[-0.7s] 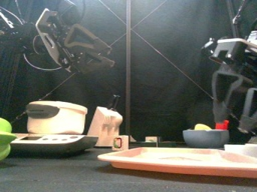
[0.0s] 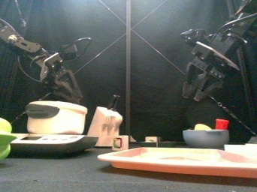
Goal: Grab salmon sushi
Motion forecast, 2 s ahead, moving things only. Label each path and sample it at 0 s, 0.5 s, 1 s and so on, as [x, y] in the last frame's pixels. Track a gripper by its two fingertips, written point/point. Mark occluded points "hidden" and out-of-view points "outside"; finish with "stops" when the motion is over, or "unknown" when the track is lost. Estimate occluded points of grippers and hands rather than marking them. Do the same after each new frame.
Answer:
robot's left gripper: [72, 100]/[75, 93] [55, 114]/[57, 111] [51, 124]/[52, 122] [51, 136]/[53, 136] [56, 127]/[58, 126]
robot's right gripper: [186, 90]/[198, 94] [190, 96]/[203, 101] [185, 90]/[200, 96] [187, 93]/[201, 98] [189, 95]/[203, 100]

